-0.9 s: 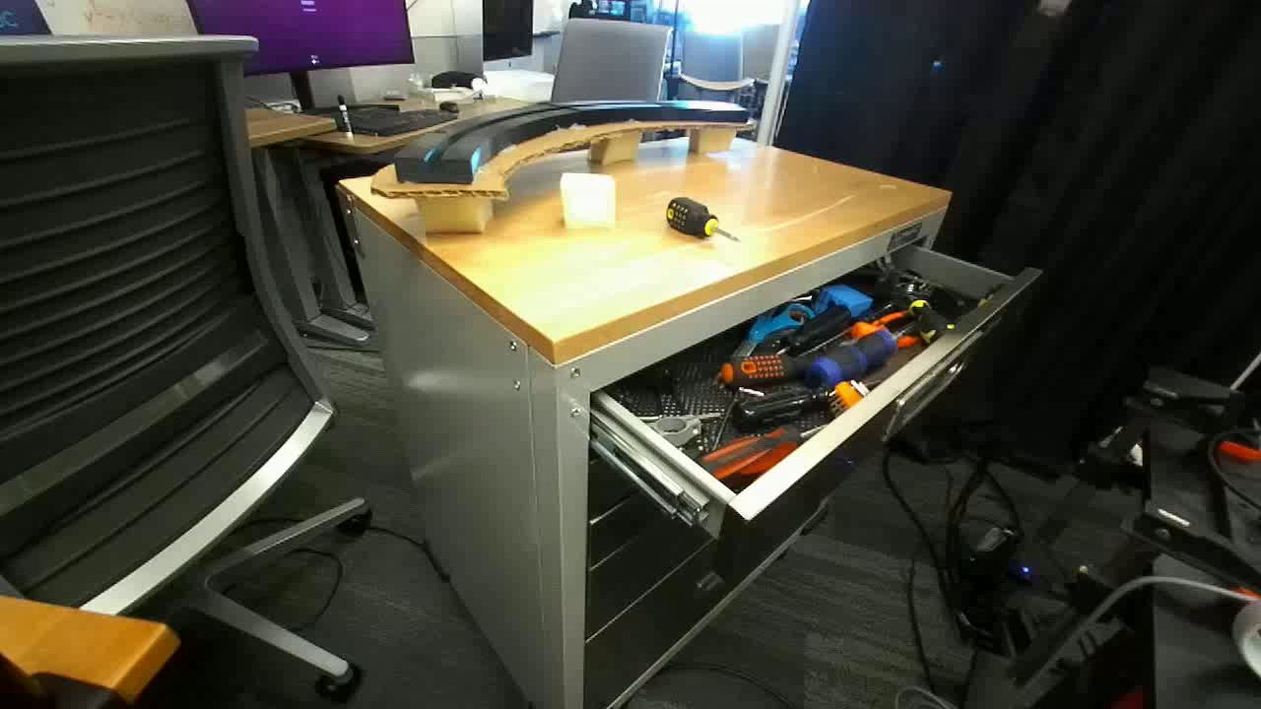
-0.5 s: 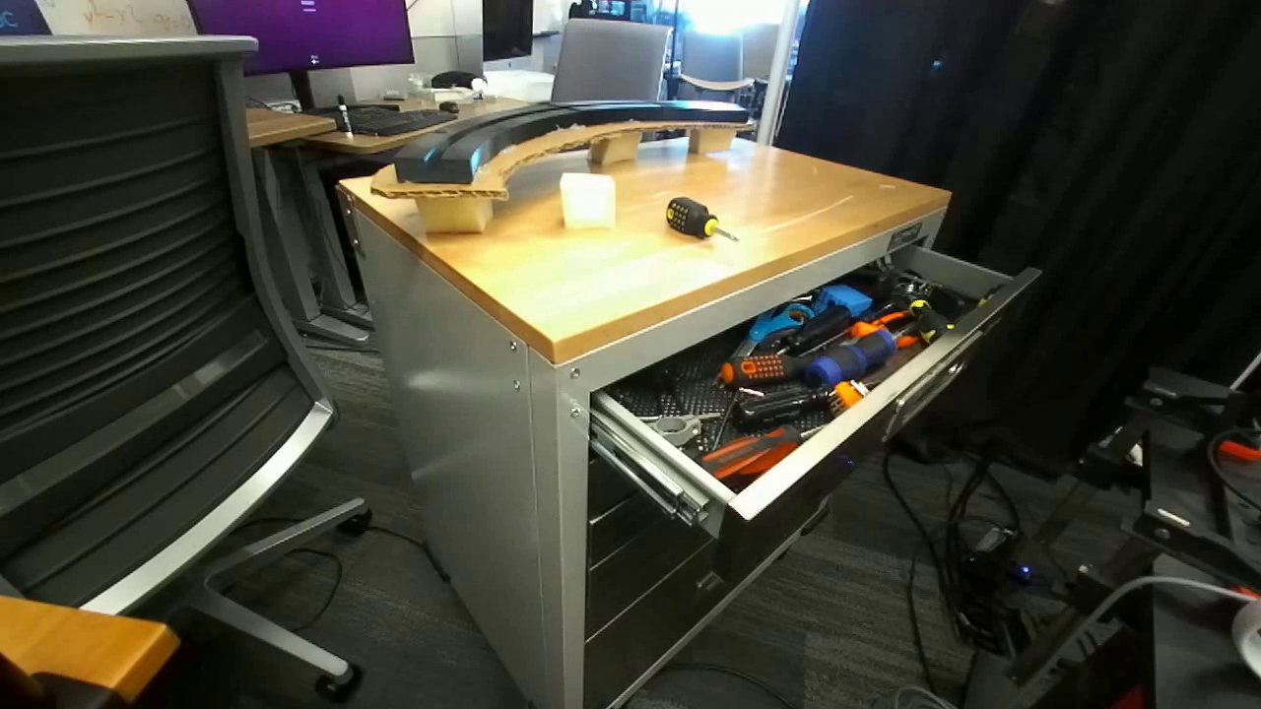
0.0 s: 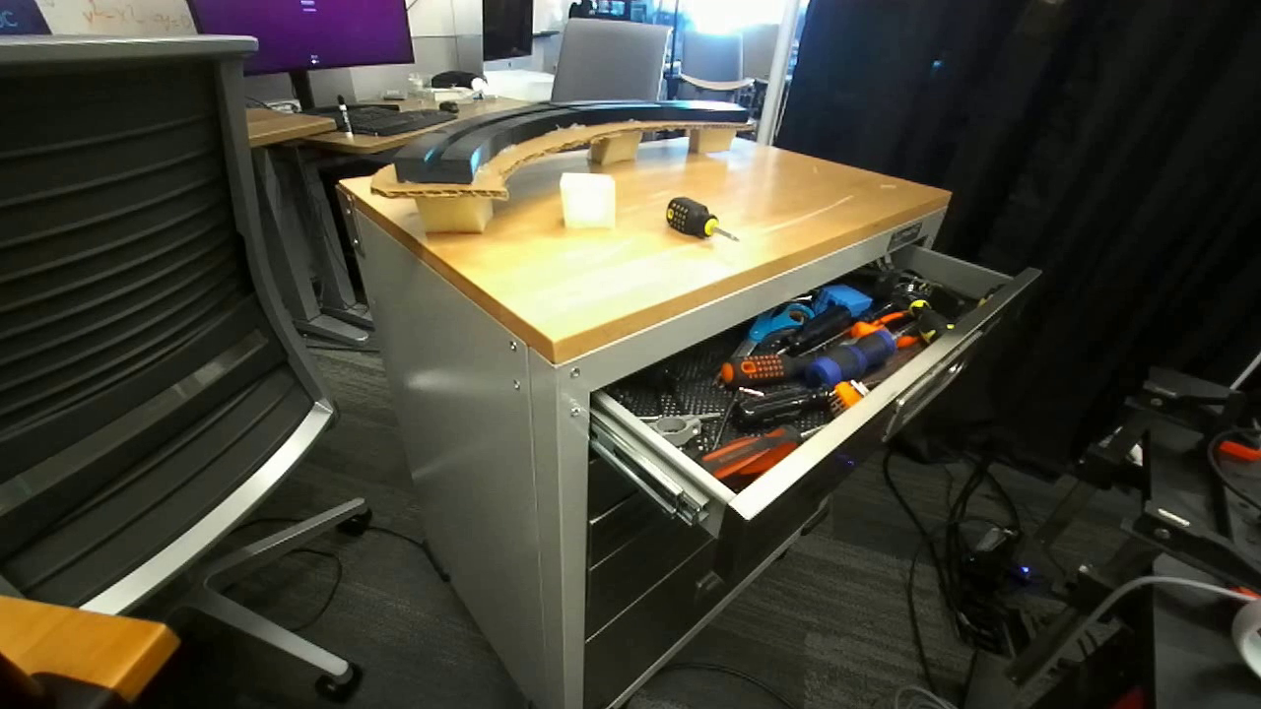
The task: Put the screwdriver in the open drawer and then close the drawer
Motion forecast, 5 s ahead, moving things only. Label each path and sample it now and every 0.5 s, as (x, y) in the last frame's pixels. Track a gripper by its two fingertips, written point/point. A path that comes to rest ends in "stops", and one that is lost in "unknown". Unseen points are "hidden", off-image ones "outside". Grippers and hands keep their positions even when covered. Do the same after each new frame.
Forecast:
stubby black and yellow screwdriver: (697, 219) (697, 219) (697, 219) (697, 219) (698, 219) (701, 222) (755, 242) (834, 347) hidden hidden hidden
black-fronted tool drawer: (812, 390) (812, 390) (812, 390) (812, 390) (812, 390) (812, 390) (812, 390) (812, 390) (812, 390) (808, 388) (789, 379)
gripper: (1046, 27)/(1027, 41) (1021, 53)/(1002, 69) (860, 147)/(830, 166) (746, 205)/(700, 223) (700, 206)/(663, 221) (688, 219)/(670, 226) (731, 243)/(721, 254) (802, 298)/(801, 327) (879, 295)/(882, 346) (963, 335)/(951, 372) (915, 355)/(909, 360)

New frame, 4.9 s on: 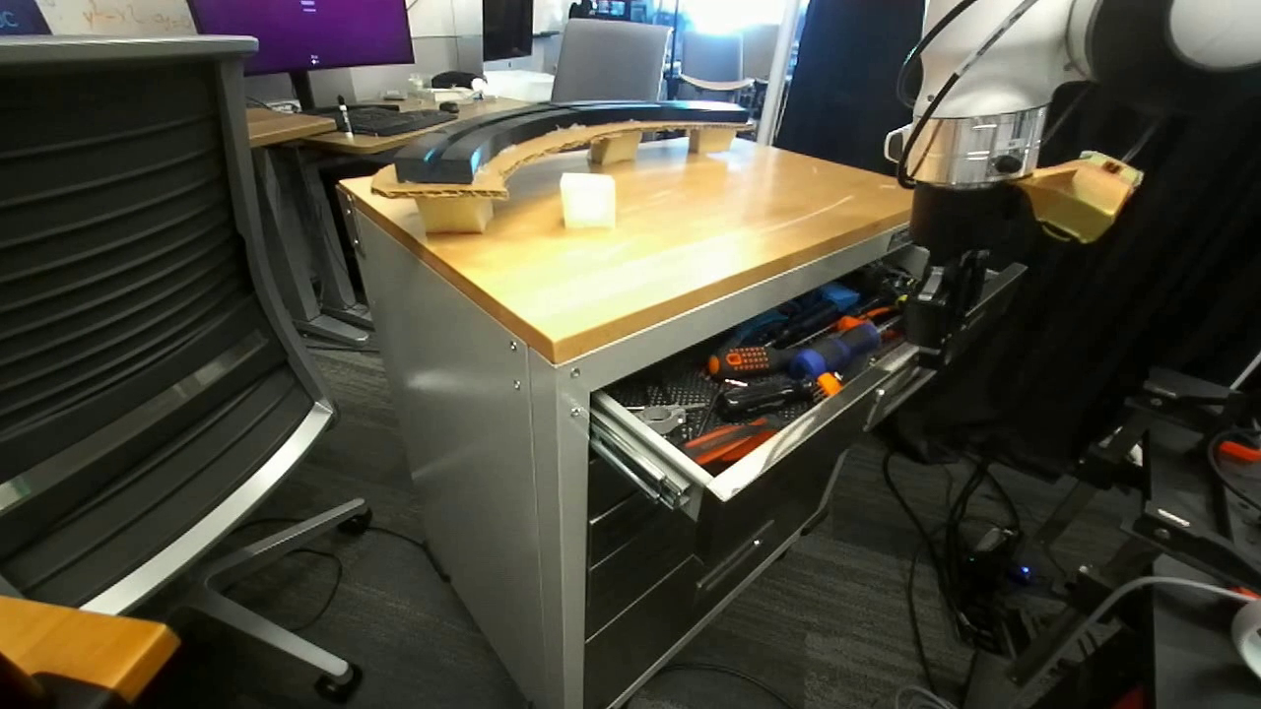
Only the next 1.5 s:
black-fronted tool drawer: (798, 384) (763, 364) (753, 355) (745, 349)
gripper: (939, 356)/(929, 370) (853, 341)/(852, 342) (801, 344)/(800, 344) (833, 290)/(812, 302)

